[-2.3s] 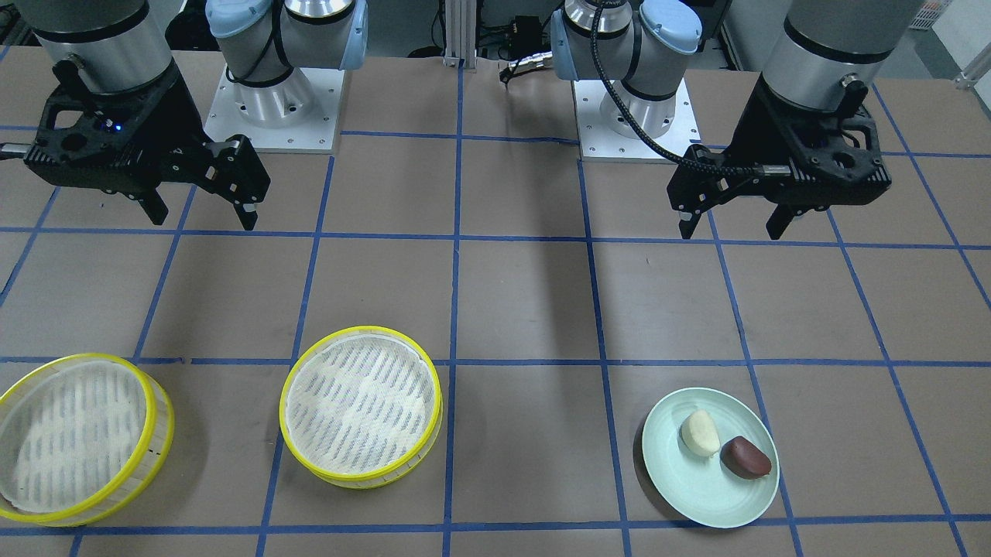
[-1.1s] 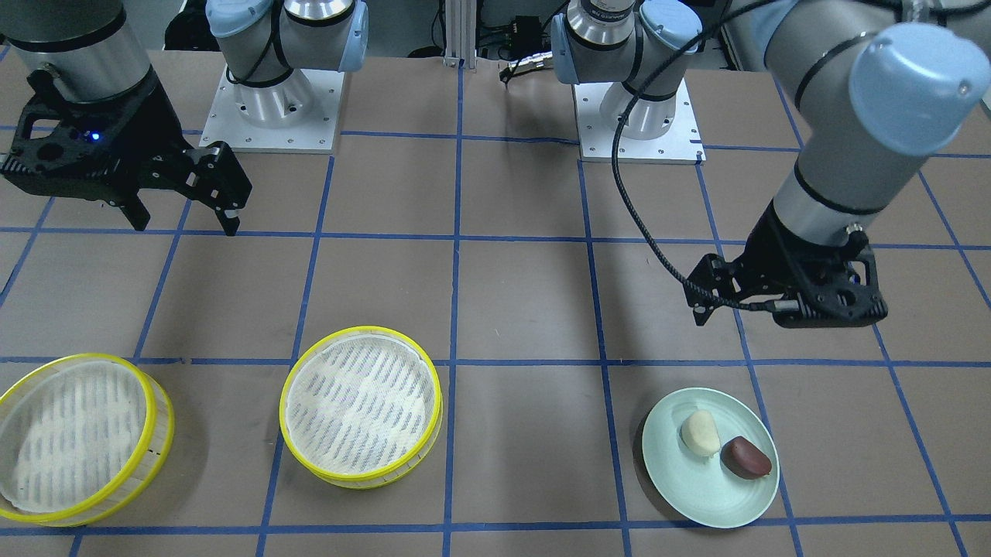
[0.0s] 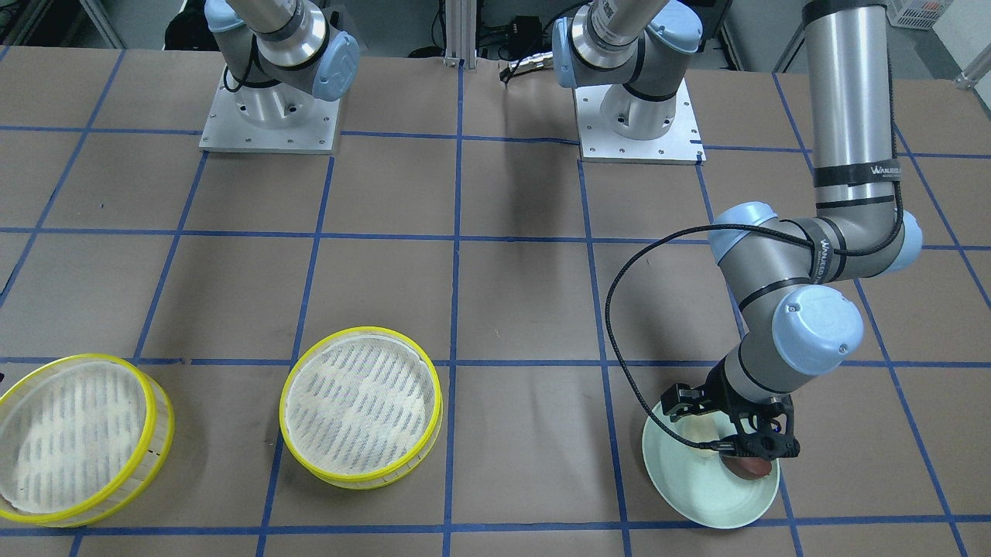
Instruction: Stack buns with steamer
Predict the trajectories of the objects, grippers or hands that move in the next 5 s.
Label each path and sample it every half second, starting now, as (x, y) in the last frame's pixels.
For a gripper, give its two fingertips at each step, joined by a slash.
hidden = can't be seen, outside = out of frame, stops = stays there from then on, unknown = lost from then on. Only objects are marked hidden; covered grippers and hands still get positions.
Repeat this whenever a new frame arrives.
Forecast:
white bun: (700, 433) (702, 443) (704, 452) (615, 443) (492, 426) (417, 409) (402, 394) (404, 389) (406, 385) hidden hidden
yellow-rimmed steamer tray: (79, 438) (79, 438) (79, 438) (83, 432) (88, 424) (86, 419) (88, 416) (119, 411) (191, 402) (336, 385) (349, 385)
robot's left gripper: (727, 416)/(673, 416) (715, 422)/(678, 422) (700, 435)/(693, 435) (629, 451)/(622, 451) (473, 422)/(468, 422) (410, 395)/(405, 394) (420, 385)/(382, 383) (448, 387)/(385, 382) (579, 420)/(513, 414) (720, 443)/(654, 433) (770, 445)/(707, 433)
robot's right gripper: outside (10, 409)/outside (25, 424)/outside (29, 426)/outside (21, 427)/(13, 428) (15, 426)/(9, 427) outside (1, 406)/outside (114, 383)/(107, 382) (267, 355)/(261, 353) (289, 347)/(283, 345)

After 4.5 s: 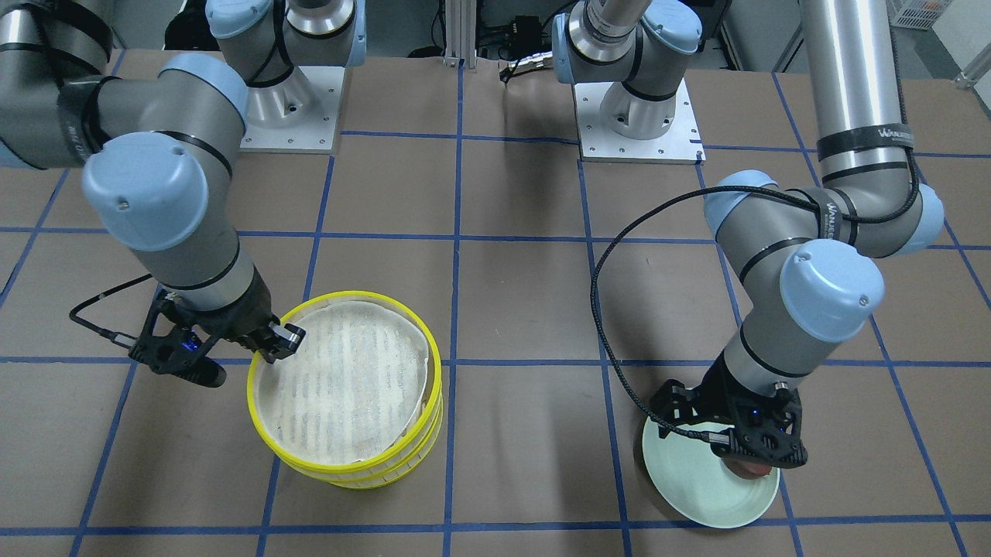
brown bun: (746, 456) (746, 456) (746, 456) (746, 456) (748, 465) (735, 472) (718, 478) (602, 443) (463, 400) (424, 411) (386, 422)
robot's left gripper: (725, 443)/(659, 433) (771, 446)/(708, 433) (773, 457)/(713, 445) (757, 459)/(715, 451) (747, 460)/(733, 458) (759, 465)/(747, 464) (727, 472)/(719, 472) (604, 445)/(597, 446) (459, 389)/(452, 390) (394, 376)/(382, 378) (404, 362)/(347, 373)
robot's right gripper: (272, 353)/(266, 351) (288, 347)/(282, 345) (284, 358)/(278, 356) (287, 367)/(282, 365) (291, 366)/(286, 364) (282, 363)/(277, 362) (284, 366)/(266, 360) (299, 301)/(239, 289) (265, 191)/(186, 184) (244, 182)/(163, 175) (242, 183)/(160, 176)

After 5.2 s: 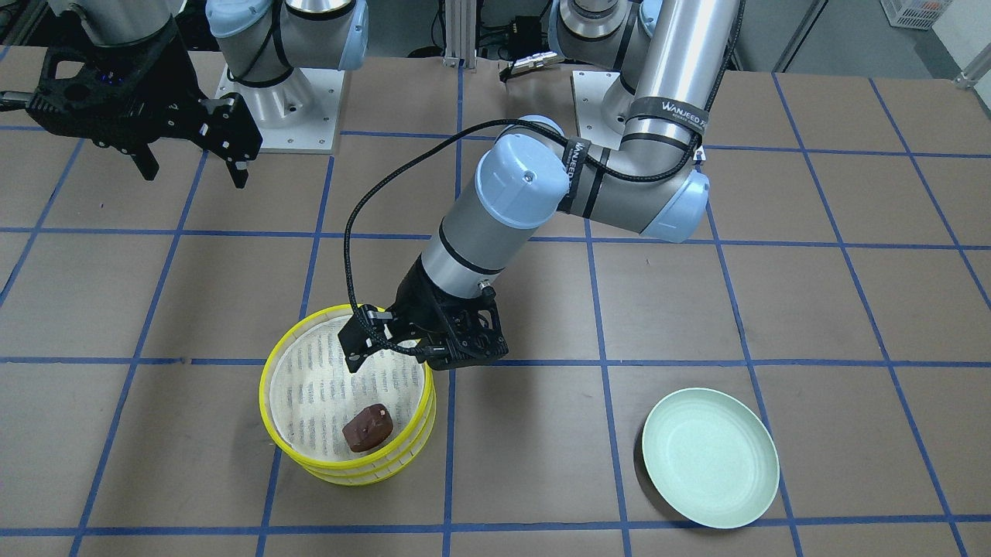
robot's left gripper: (418, 360)/(356, 369) (530, 359)/(462, 362) (667, 328)/(594, 329) (726, 283)/(651, 283) (721, 269)/(648, 270) (724, 269)/(651, 271) (725, 270)/(652, 272) (728, 270)/(656, 272) (733, 261)/(660, 263) (732, 261)/(660, 263) (741, 262)/(669, 265)

